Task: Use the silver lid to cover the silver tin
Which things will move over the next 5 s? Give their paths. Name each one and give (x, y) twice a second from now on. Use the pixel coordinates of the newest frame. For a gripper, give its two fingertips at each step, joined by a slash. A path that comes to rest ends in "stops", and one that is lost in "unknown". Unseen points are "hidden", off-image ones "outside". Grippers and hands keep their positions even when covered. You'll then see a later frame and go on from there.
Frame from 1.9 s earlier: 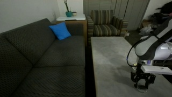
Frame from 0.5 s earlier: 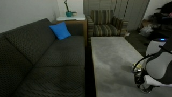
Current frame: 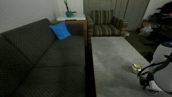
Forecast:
silver lid: (151, 91) (155, 90) (159, 88) (164, 84) hidden hidden hidden hidden hidden (154, 55) (151, 60)
gripper: (156, 90)/(144, 88) (159, 90)/(147, 88) (165, 87)/(152, 84) (170, 83)/(156, 80) outside/(168, 86) outside outside outside (163, 50)/(152, 50) (157, 53)/(147, 53) (155, 59)/(145, 59)

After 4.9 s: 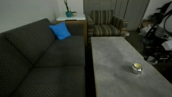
silver lid: (152, 61) (149, 60) (145, 61) (140, 62) (137, 63) (137, 64) (138, 64) (138, 63) (137, 61) (139, 62) (138, 63)
gripper: (155, 59)/(146, 60) (153, 59)/(144, 59) (150, 59)/(141, 58) (145, 63)/(136, 62) (141, 64)/(133, 62) (141, 64)/(132, 63) (142, 65)/(134, 63) (143, 64)/(134, 62) (141, 62)/(133, 60) (143, 63)/(134, 60) (143, 64)/(134, 61)

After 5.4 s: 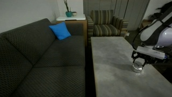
silver lid: (138, 64) (140, 64) (140, 63) (139, 61) (139, 61) (138, 61) (139, 62) (139, 62) (139, 61) (139, 61) (138, 63)
gripper: (143, 66)/(134, 63) (144, 65)/(135, 62) (144, 65)/(136, 61) (144, 63)/(135, 60) (143, 63)/(135, 60) (142, 63)/(134, 59) (143, 64)/(135, 60) (143, 63)/(135, 59) (144, 62)/(136, 59) (143, 62)/(135, 59) (142, 65)/(134, 61)

